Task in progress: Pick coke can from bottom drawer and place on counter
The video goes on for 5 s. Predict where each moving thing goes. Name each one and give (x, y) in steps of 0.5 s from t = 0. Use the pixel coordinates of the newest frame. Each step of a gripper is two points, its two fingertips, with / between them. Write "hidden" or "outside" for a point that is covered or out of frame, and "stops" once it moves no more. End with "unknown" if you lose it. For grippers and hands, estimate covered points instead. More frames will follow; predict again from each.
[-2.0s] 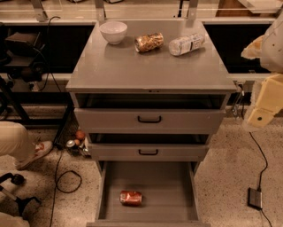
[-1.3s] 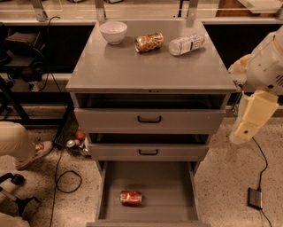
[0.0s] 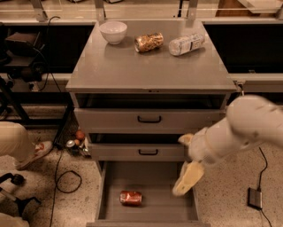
white gripper with yellow fingers: (176, 193)/(179, 140) (164, 208)/(169, 160) (151, 211)/(158, 170) (149, 220)/(156, 180) (148, 221)/(155, 181) (143, 216)/(152, 178) (138, 213)/(148, 177) (133, 213)/(143, 178) (129, 213)/(138, 179) (125, 213)/(133, 179) (124, 212)/(130, 178)

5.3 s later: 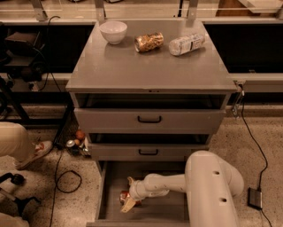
red coke can: (131, 198) (131, 198) (131, 198) (132, 197) (137, 192) (145, 189) (148, 190) (153, 187) (167, 182) (182, 178) (185, 177)
white gripper with yellow fingers: (122, 211)/(128, 178) (124, 212)/(130, 179) (126, 211)/(129, 183) (127, 206)/(130, 187) (133, 200)/(136, 184) (142, 196)/(144, 180) (144, 197)/(147, 181) (148, 195)/(151, 179) (162, 190)/(166, 173) (176, 186)/(181, 167) (180, 186)/(184, 166)

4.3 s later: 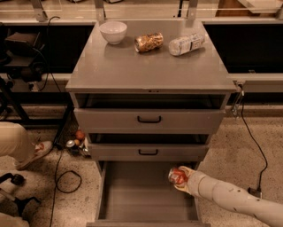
red coke can: (180, 178) (184, 177) (187, 176) (195, 159) (203, 145) (208, 131) (212, 106) (215, 85) (212, 75) (207, 62) (199, 52)
white gripper with yellow fingers: (175, 186)/(180, 168) (179, 186)/(183, 166) (183, 186)/(186, 165) (191, 169)/(195, 147) (198, 155)/(202, 132) (202, 142)/(207, 119) (205, 117)/(210, 93) (207, 98)/(213, 72) (204, 88)/(210, 62) (199, 75)/(204, 49) (191, 64)/(193, 39)

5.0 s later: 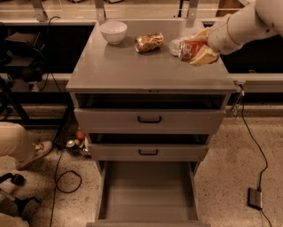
red coke can: (199, 52) (194, 53) (189, 53) (187, 55) (184, 57) (182, 59) (181, 60) (181, 60) (181, 62) (180, 65) (180, 65)
white gripper with yellow fingers: (191, 64)/(193, 39) (187, 64)/(188, 40) (182, 64)/(182, 41) (179, 65)/(181, 43) (177, 67)/(179, 44) (174, 68)/(177, 46) (174, 68)/(177, 47) (174, 69)/(177, 47) (176, 73)/(178, 44) (179, 75)/(182, 39) (185, 71)/(191, 32)

